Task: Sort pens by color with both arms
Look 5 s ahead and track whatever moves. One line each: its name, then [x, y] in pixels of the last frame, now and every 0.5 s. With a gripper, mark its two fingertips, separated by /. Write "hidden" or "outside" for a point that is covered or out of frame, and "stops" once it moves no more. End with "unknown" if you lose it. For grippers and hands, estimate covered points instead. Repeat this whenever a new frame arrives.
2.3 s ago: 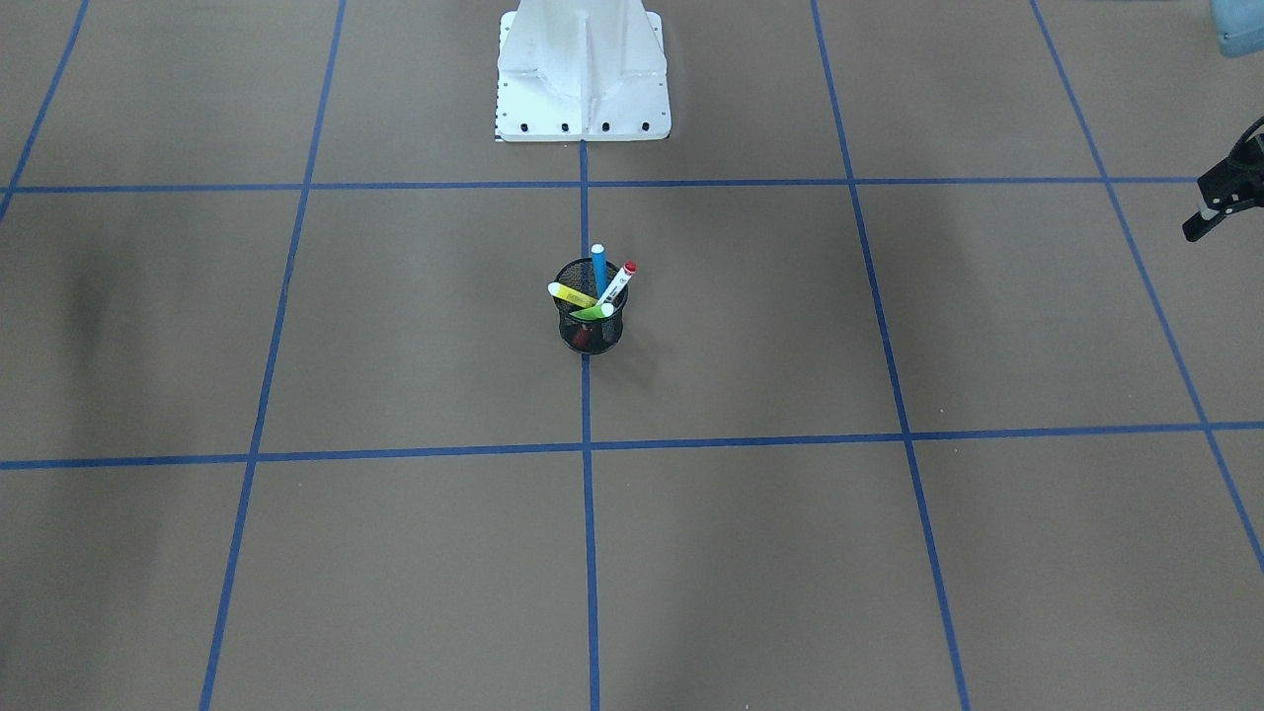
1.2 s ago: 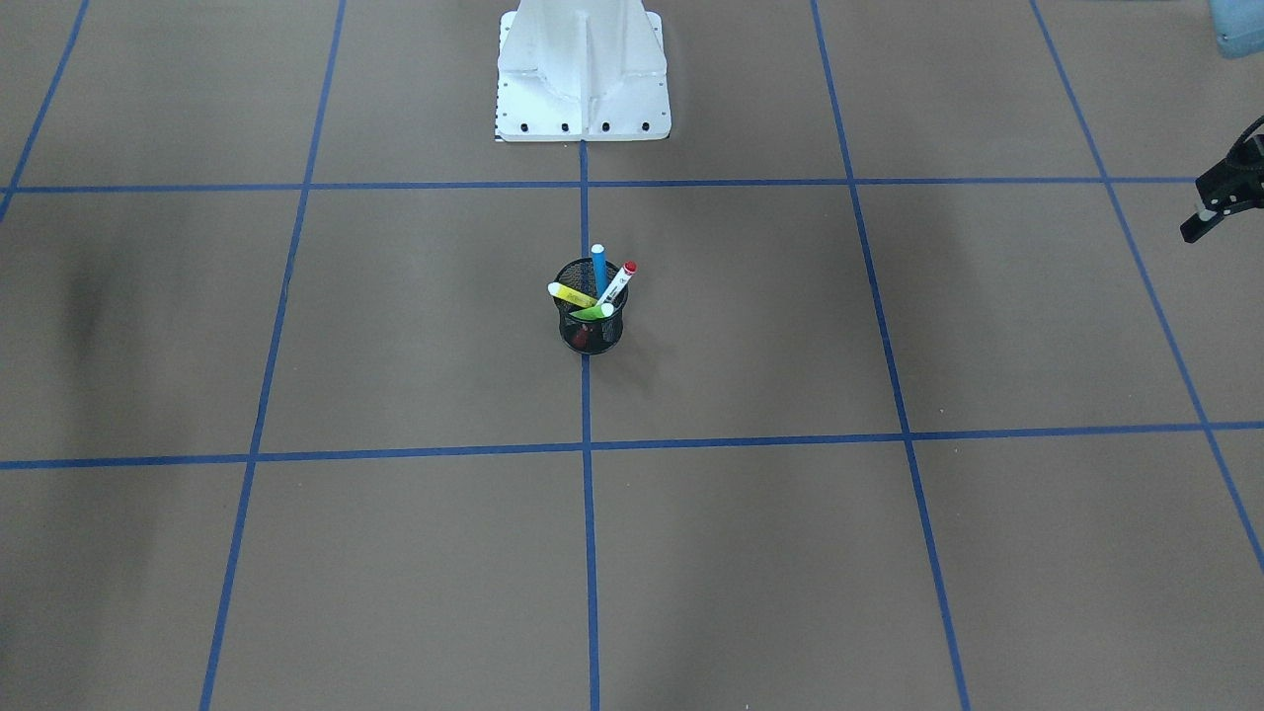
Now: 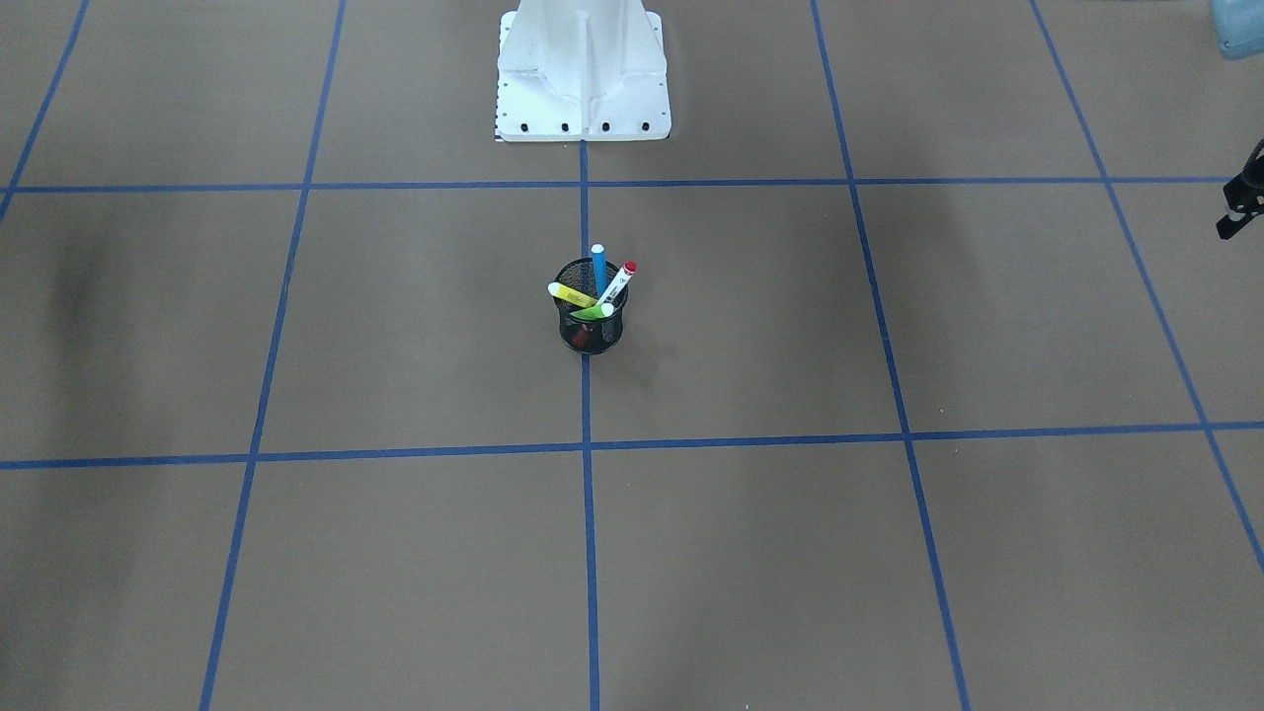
robot's left gripper: outside/[1224, 234] outside/[1222, 229] outside/[1216, 227] outside/[1208, 224] outside/[1206, 223] outside/[1204, 223] outside/[1198, 220] stops
robot's right gripper: outside outside [44, 315]/outside [304, 267]/[237, 286] [543, 227]/[476, 241] [615, 210]/[549, 223] [625, 219]/[567, 235] [619, 231]/[567, 247] [616, 238]/[571, 253] [616, 248]/[570, 262] [618, 260]/[592, 269]

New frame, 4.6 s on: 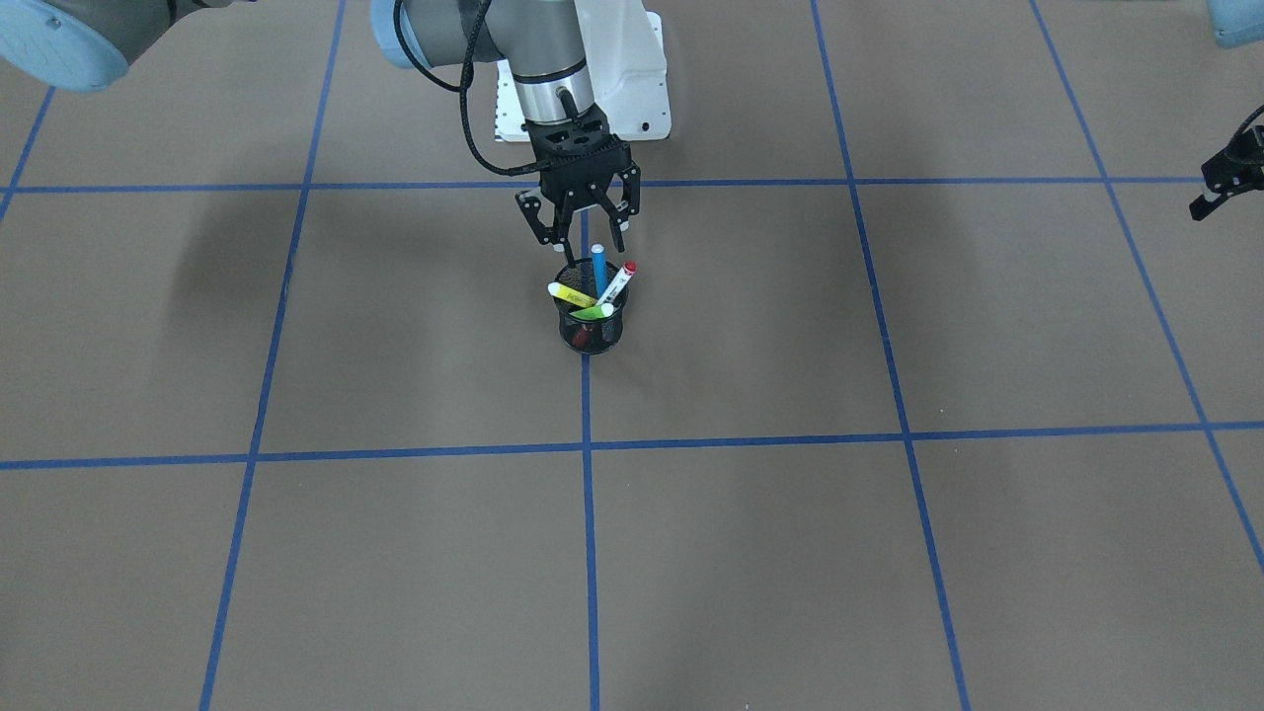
blue pen: [600, 290] [604, 289] [605, 285] [592, 250] [549, 329] [496, 449] [442, 569] [438, 576] [434, 583] stops
robot's left gripper: outside/[1197, 216] outside/[1197, 214] outside/[1196, 213] outside/[1190, 211] outside/[1189, 215] [1260, 246]/[1181, 231] [1191, 258]/[1118, 250] [1132, 273]/[1060, 268] [1040, 271]/[973, 273] [883, 253]/[820, 264] [751, 228]/[690, 243]
robot's right gripper: [619, 251]/[575, 266] [613, 262]/[598, 268] [610, 259]/[596, 264] [588, 209]/[573, 215] [535, 217]/[519, 223] [481, 358]/[463, 361] [448, 530]/[431, 531] [425, 568]/[408, 569] [431, 560]/[388, 563] [435, 517]/[352, 529] [316, 513]/[236, 524]

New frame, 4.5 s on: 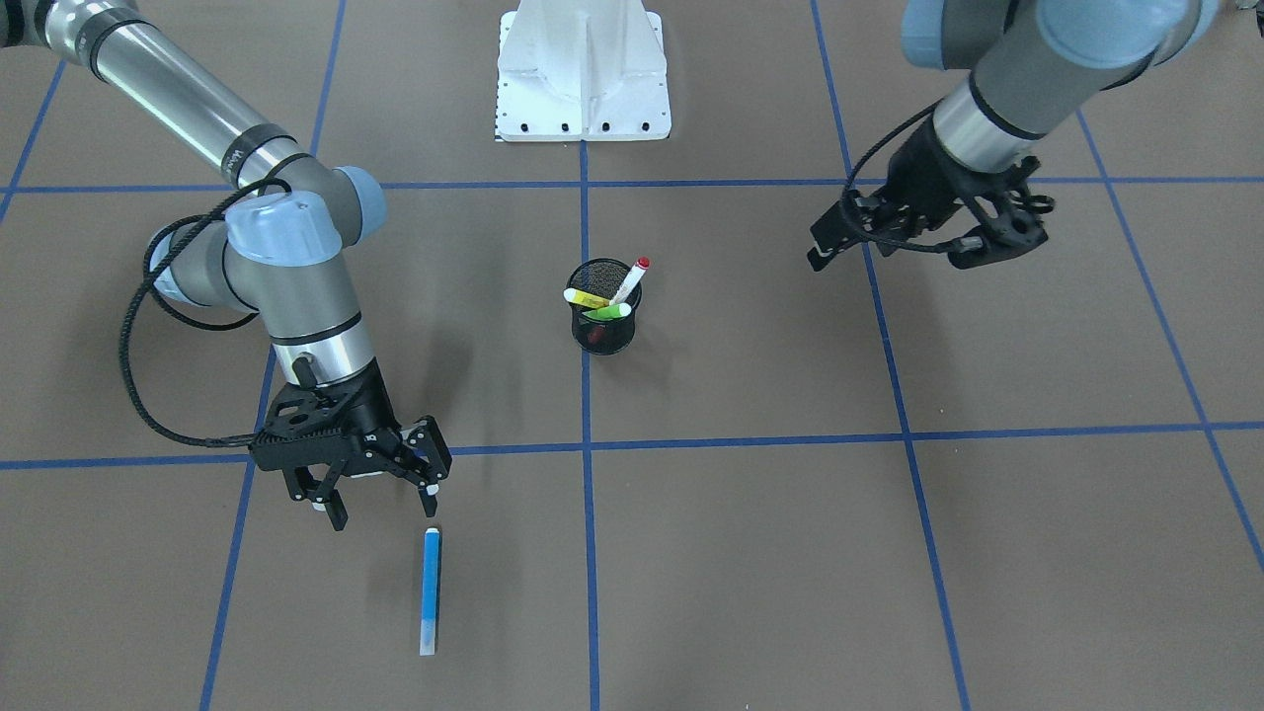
red and white marker: [618, 298] [618, 298] [618, 298] [618, 298] [617, 297] [615, 295] [623, 292] [653, 282] [676, 313] [634, 430] [581, 550]
robot's left gripper: [885, 253]/[822, 265] [752, 228]/[691, 243] [685, 238]/[627, 245] [666, 251]/[616, 255] [662, 267]/[616, 272] [643, 274]/[624, 276] [630, 256]/[618, 256] [666, 219]/[653, 219] [690, 302]/[676, 303] [621, 461]/[606, 464] [571, 543]/[556, 548]
robot's right gripper: [436, 518]/[353, 529] [318, 513]/[237, 524] [274, 514]/[194, 524] [265, 517]/[184, 527] [255, 522]/[173, 531] [253, 523]/[171, 532] [252, 523]/[170, 533] [252, 524]/[170, 534] [197, 529]/[112, 541] [74, 524]/outside [35, 516]/outside

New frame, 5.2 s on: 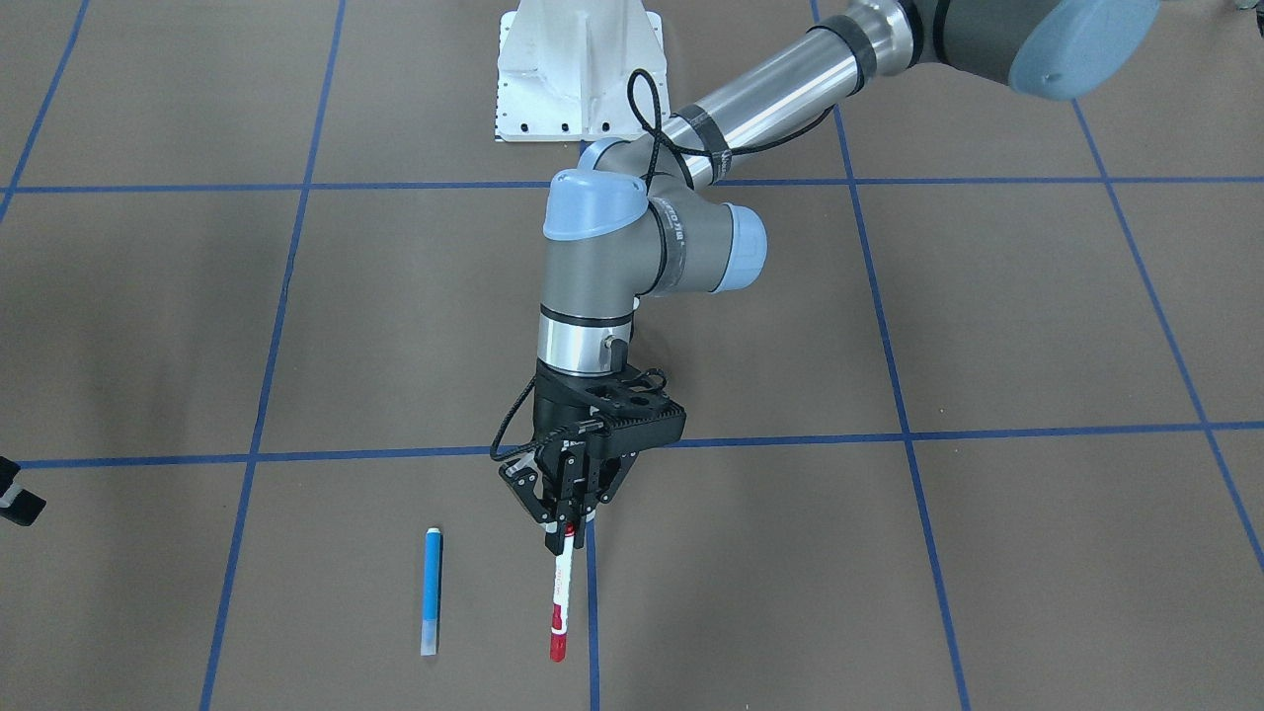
red and white marker: [563, 592] [553, 571] [544, 551] stops
robot's left gripper: [564, 537]/[549, 542] [553, 517]/[537, 521] [564, 485]/[487, 499] [707, 473]/[628, 485] [977, 449]/[903, 449] [1121, 422]/[1050, 416] [1153, 407]/[1084, 400] stops
robot's right gripper: [40, 515]/outside [49, 514]/outside [76, 511]/[0, 510] [209, 477]/[125, 471] [461, 402]/[370, 406] [641, 321]/[562, 341] [669, 288]/[616, 318] [666, 284]/[626, 309] [650, 290]/[618, 313] [639, 295]/[615, 314] [632, 300]/[623, 307]

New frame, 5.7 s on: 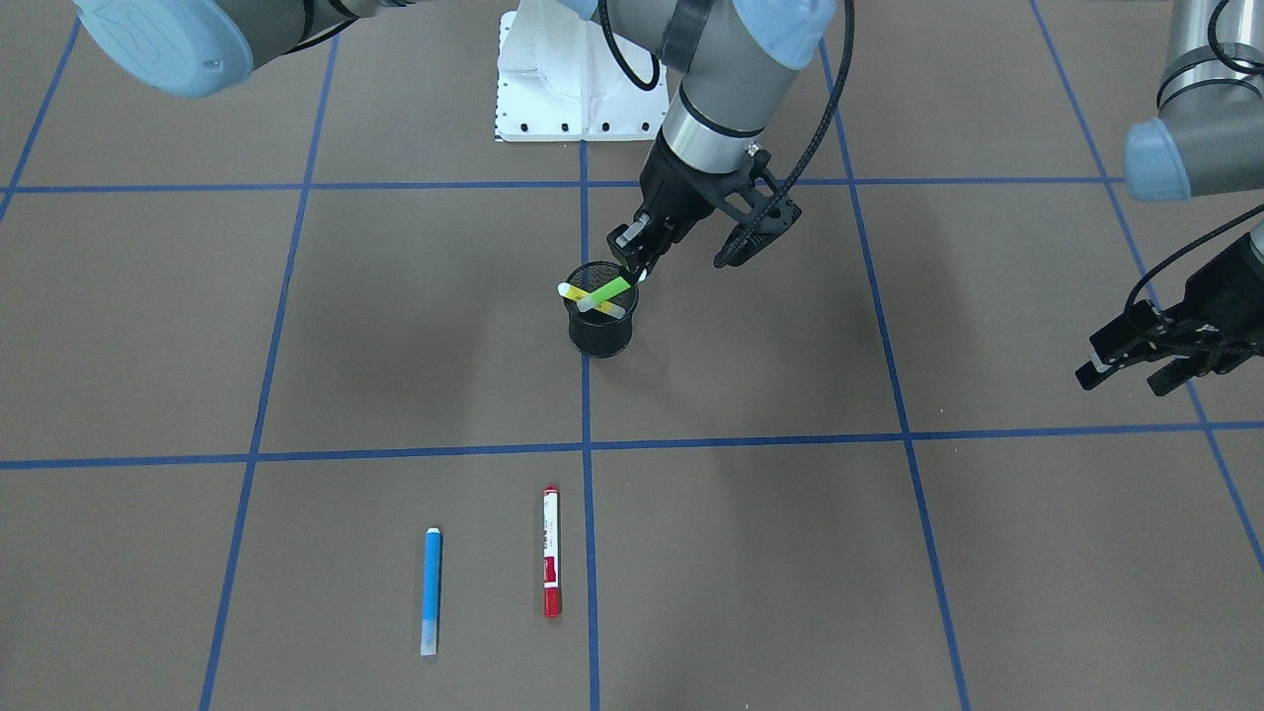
green pen: [610, 290] [654, 381] [646, 472] [633, 564] [630, 577] [630, 562] [630, 549] stops
robot's left gripper: [1149, 389]/[1081, 382] [1145, 388]/[1076, 381] [1144, 380]/[1076, 372] [1141, 375]/[1074, 368] [1139, 374]/[1072, 367] [1139, 374]/[1072, 367] [1138, 374]/[1071, 368] [1086, 371]/[1024, 373] [932, 368]/[866, 377] [783, 315]/[708, 335] [682, 268]/[615, 305]
robot's right gripper: [643, 270]/[633, 276] [675, 336]/[660, 340] [650, 482]/[632, 483] [635, 553]/[618, 554] [637, 545]/[621, 545] [640, 529]/[624, 529] [662, 495]/[582, 499] [612, 477]/[526, 491] [433, 481]/[347, 499] [231, 462]/[154, 471] [182, 459]/[111, 464]

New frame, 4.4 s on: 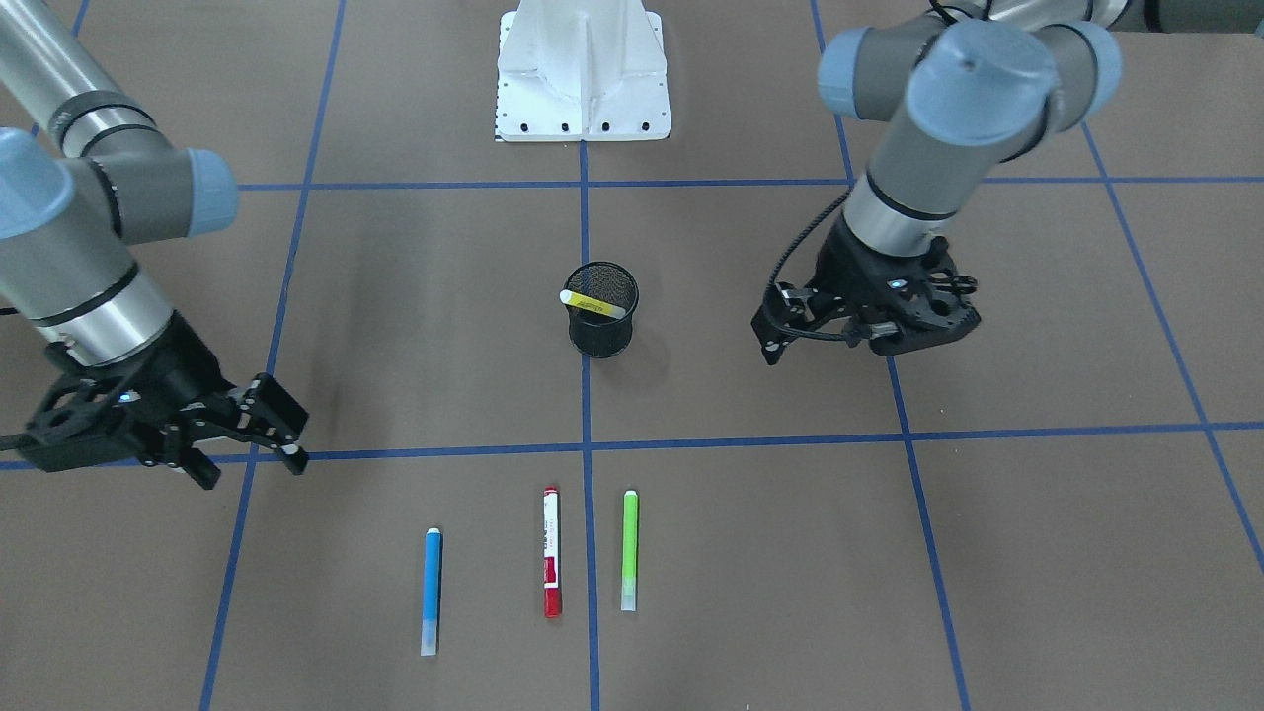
yellow pen: [593, 304] [593, 304] [593, 304] [593, 304] [593, 304] [593, 304] [590, 303] [600, 293] [637, 278] [684, 337] [729, 434]
robot's left gripper: [822, 333]/[748, 350] [710, 272]/[639, 305] [619, 276]/[554, 315] [620, 283]/[559, 316] [606, 281]/[554, 309] [595, 285]/[560, 304] [584, 292]/[571, 299] [577, 282]/[563, 289] [624, 253]/[607, 259] [695, 283]/[677, 288] [766, 470]/[749, 474]
robot's right gripper: [278, 467]/[199, 480] [185, 457]/[113, 463] [180, 466]/[108, 468] [179, 469]/[108, 471] [179, 469]/[108, 471] [181, 469]/[109, 471] [181, 469]/[109, 471] [182, 469]/[111, 471] [188, 469]/[117, 471] [191, 477]/[117, 481] [186, 486]/[110, 489]

